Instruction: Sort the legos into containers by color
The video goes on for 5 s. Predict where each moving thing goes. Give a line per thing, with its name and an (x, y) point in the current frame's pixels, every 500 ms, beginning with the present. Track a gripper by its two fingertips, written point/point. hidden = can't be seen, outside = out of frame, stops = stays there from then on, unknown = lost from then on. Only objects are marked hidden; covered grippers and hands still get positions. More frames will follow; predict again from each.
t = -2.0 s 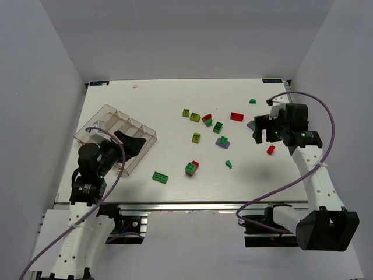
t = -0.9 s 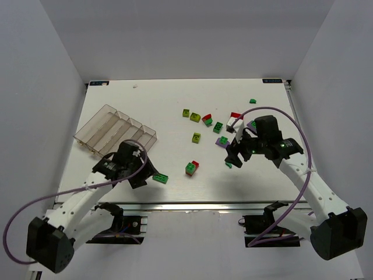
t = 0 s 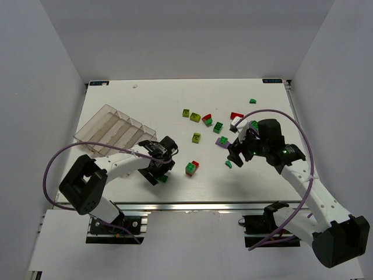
long green brick: (160, 177) (160, 177) (168, 167) (161, 151) (140, 135) (107, 125) (99, 115) (99, 115) (103, 119) (104, 120) hidden
left gripper: (166, 174)/(154, 185) (164, 176)/(157, 181) (172, 165)/(164, 170) (165, 149)/(157, 154) (144, 134)/(136, 138) (112, 123)/(104, 129) (104, 112)/(96, 117) (103, 112)/(96, 117) (109, 110)/(96, 115) (115, 114)/(100, 122) (128, 126)/(117, 136)
right gripper: (228, 158)/(241, 167) (229, 158)/(241, 166) (231, 154)/(243, 162) (229, 152)/(242, 160) (226, 152)/(241, 159) (226, 152)/(241, 159) (227, 154)/(241, 163) (225, 156)/(241, 164) (225, 157)/(241, 165) (222, 161)/(240, 167) (212, 156)/(213, 174)

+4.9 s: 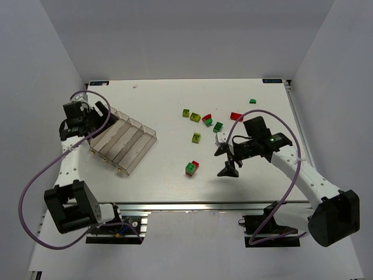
small green brick: (190, 168) (190, 168) (190, 168) (190, 168) (190, 168) (194, 161) (203, 154) (209, 156) (209, 152) stops
small green brick: (190, 170) (190, 170) (190, 170) (190, 170) (190, 170) (196, 162) (207, 155) (214, 157) (215, 152) stops
red stepped brick: (193, 168) (193, 168) (193, 168) (192, 168) (192, 168) (199, 159) (211, 151) (219, 153) (220, 147) stops
left gripper: (118, 120)/(106, 129) (153, 143)/(142, 152) (194, 164)/(185, 166) (195, 166)/(186, 167) (195, 168)/(186, 167) (199, 159)/(192, 161) (206, 150)/(201, 156) (212, 153)/(207, 159) (213, 149)/(208, 154) stops
right gripper: (214, 155)/(218, 176) (205, 159)/(202, 172) (217, 153)/(231, 158) (220, 152)/(234, 158) (223, 151)/(238, 158) (225, 149)/(231, 158) (224, 146)/(220, 157) (222, 145)/(219, 157) (223, 143)/(217, 157) (222, 142)/(216, 155) (221, 144)/(216, 153)

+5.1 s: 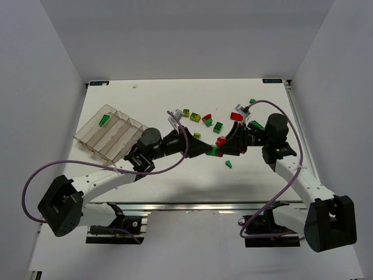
small green brick: (209, 150) (161, 136) (112, 124) (95, 126) (93, 120) (86, 137) stops
small green brick: (214, 151) (215, 149) (215, 147) (216, 148) (216, 148) (216, 148) (215, 153) (212, 152) (210, 149) (209, 148) (191, 140)
left gripper: (212, 148)/(208, 153) (163, 133)/(159, 139) (115, 120)/(109, 127) (99, 121)/(91, 128) (97, 116)/(90, 122) (113, 116)/(101, 127) (183, 134)/(176, 141) (204, 137)/(200, 144) (210, 142)/(205, 149) (212, 143)/(207, 151) (193, 136)/(188, 143)

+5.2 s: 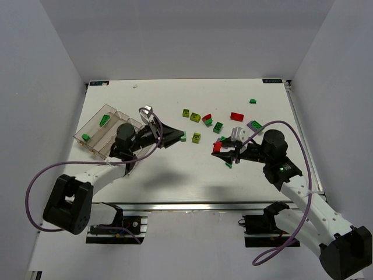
small green brick: (182, 136) (118, 117) (94, 126) (91, 125) (94, 134) hidden hidden hidden hidden (94, 134) (94, 134)
red stepped brick: (217, 148) (218, 147) (218, 146) (218, 144) (211, 137) (180, 118) (134, 124) (134, 131) (169, 133) (185, 138) (185, 135)
left gripper: (184, 133)/(180, 140) (121, 112)/(115, 120) (99, 121)/(91, 129) (97, 114)/(86, 123) (103, 113)/(88, 124) (111, 120)/(100, 132) (110, 123)/(100, 137) (115, 124)/(104, 138) (146, 125)/(138, 137) (178, 128)/(175, 139) (188, 129)/(182, 144)
right gripper: (220, 142)/(212, 154) (221, 141)/(213, 153) (221, 140)/(213, 153) (221, 139)/(212, 151) (214, 132)/(206, 144) (183, 113)/(177, 125) (136, 117)/(132, 131) (137, 125)/(132, 139) (173, 126)/(166, 141) (189, 129)/(180, 145) (191, 127)/(182, 143)

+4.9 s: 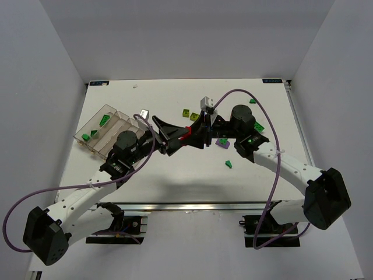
red stepped brick: (185, 135) (176, 132) (160, 127) (142, 123) (119, 121) (114, 124) (118, 127) stops
left gripper: (188, 129)/(182, 144) (180, 126)/(173, 140) (166, 121)/(157, 133) (150, 116)/(139, 127) (126, 113)/(114, 125) (123, 115)/(108, 128) (122, 111)/(106, 125) (136, 125)/(124, 137) (138, 132)/(128, 144) (139, 131)/(129, 143) (146, 129)/(139, 142)
right gripper: (191, 127)/(182, 143) (193, 126)/(186, 143) (196, 126)/(190, 144) (201, 126)/(196, 143) (214, 132)/(212, 138) (216, 138)/(230, 148) (225, 119)/(237, 128) (234, 102)/(246, 108) (234, 111)/(238, 124) (234, 112)/(237, 123) (234, 115)/(236, 125)

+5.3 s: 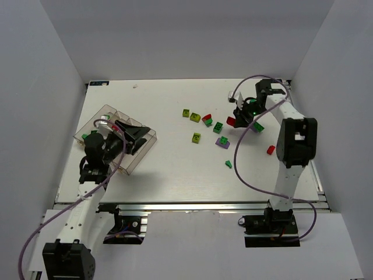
red rectangular brick: (233, 123) (204, 143) (195, 146) (193, 144) (151, 132) (120, 125) (108, 135) (104, 145) (104, 145) hidden hidden
left gripper: (150, 129)/(146, 141) (184, 129)/(178, 140) (192, 135)/(187, 144) (195, 140)/(190, 146) (154, 128)/(148, 135) (124, 120)/(115, 127) (118, 116)/(105, 123) (122, 118)/(108, 126) (128, 134)/(117, 144) (133, 140)/(120, 150) (134, 139)/(121, 150)
right gripper: (235, 116)/(235, 127) (209, 137)/(207, 149) (200, 140)/(197, 151) (195, 137)/(194, 148) (204, 145)/(216, 151) (210, 145)/(228, 151) (215, 145)/(232, 151) (228, 139)/(241, 145) (252, 128)/(262, 131) (264, 137)/(276, 138) (267, 146)/(282, 150)

